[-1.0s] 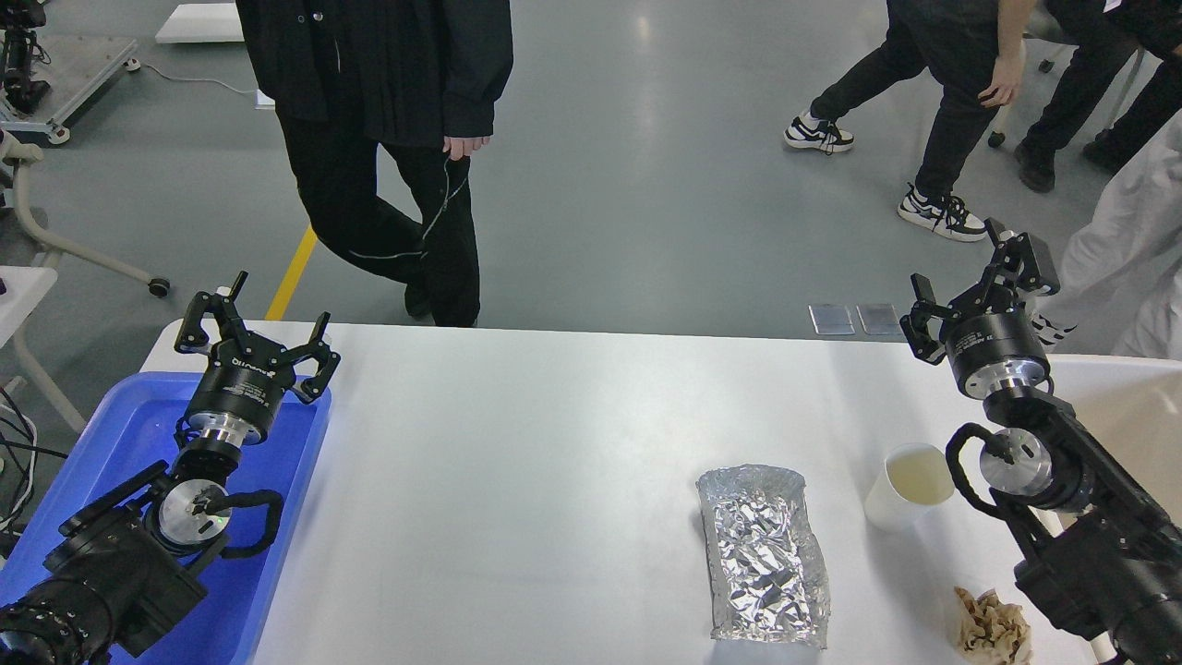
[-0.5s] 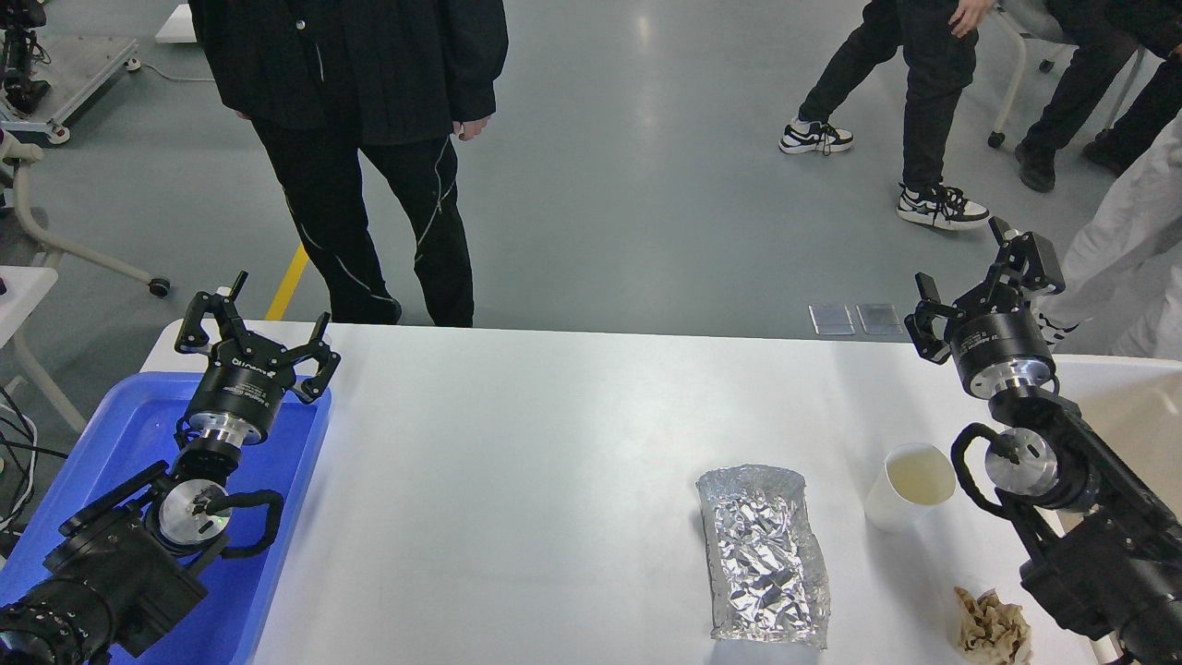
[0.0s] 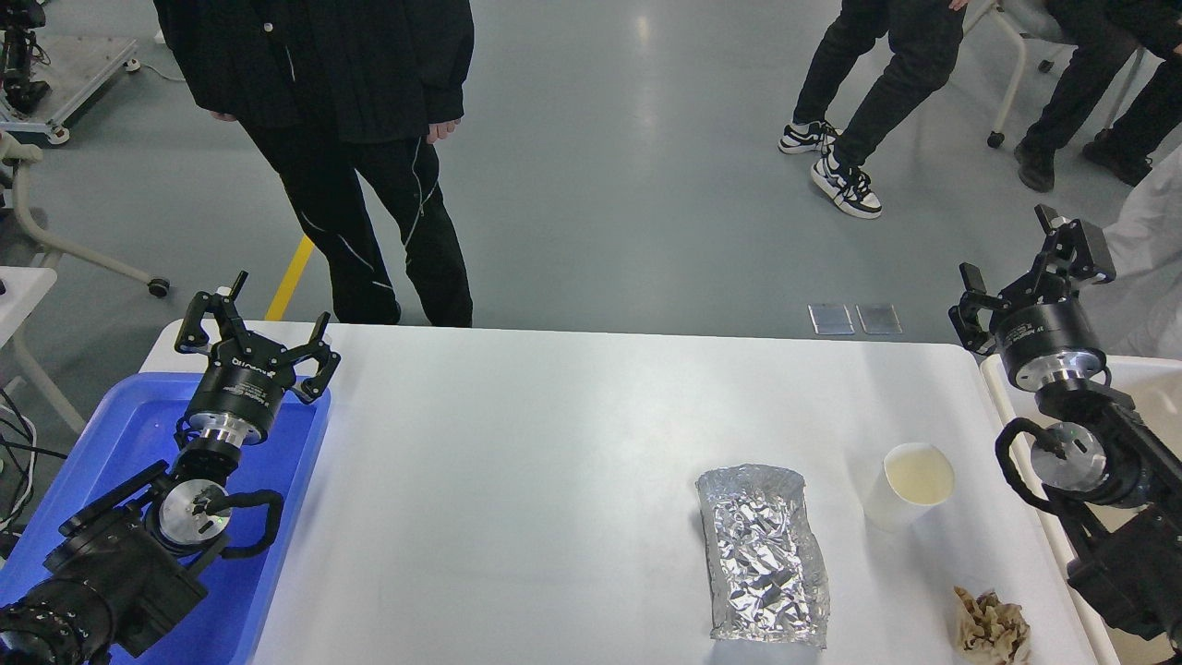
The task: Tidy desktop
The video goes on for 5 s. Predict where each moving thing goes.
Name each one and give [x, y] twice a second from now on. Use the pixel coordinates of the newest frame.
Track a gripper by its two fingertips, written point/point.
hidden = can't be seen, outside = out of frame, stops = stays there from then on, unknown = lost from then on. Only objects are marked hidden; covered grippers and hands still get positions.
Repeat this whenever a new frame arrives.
white paper cup: [909, 488] [909, 488] [909, 488] [909, 488] [909, 488] [909, 488] [909, 488] [909, 488] [910, 489] [927, 458] [947, 377]
robot's right gripper: [1053, 205]/[982, 256] [1062, 213]/[993, 264] [1065, 206]/[1001, 261] [1043, 174]/[1027, 240] [940, 241]/[990, 272] [889, 344]/[951, 340] [902, 418]/[965, 407] [896, 454]/[956, 442] [909, 466]/[930, 462] [922, 467]/[922, 467] [952, 371]/[952, 371]

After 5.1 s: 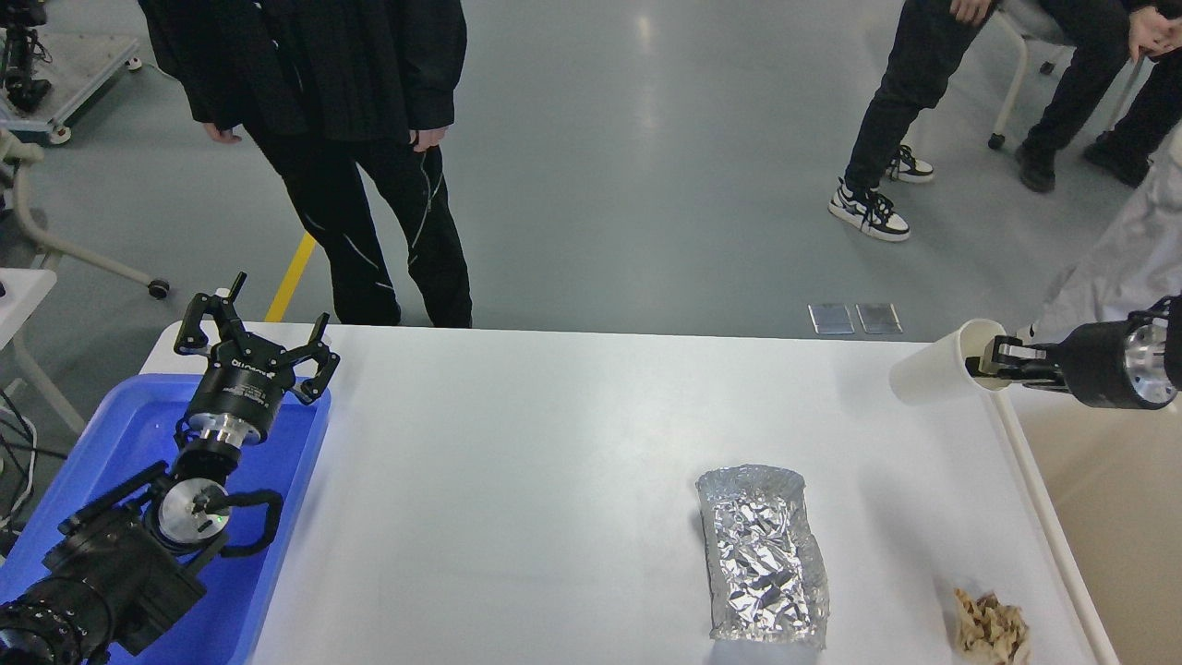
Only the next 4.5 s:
white paper cup: [949, 364] [1012, 243] [1140, 136] hidden hidden [1158, 482] hidden hidden hidden hidden
robot's right gripper: [956, 359]/[956, 359] [993, 213]/[993, 213] outside outside outside outside outside outside outside outside/[1129, 88]

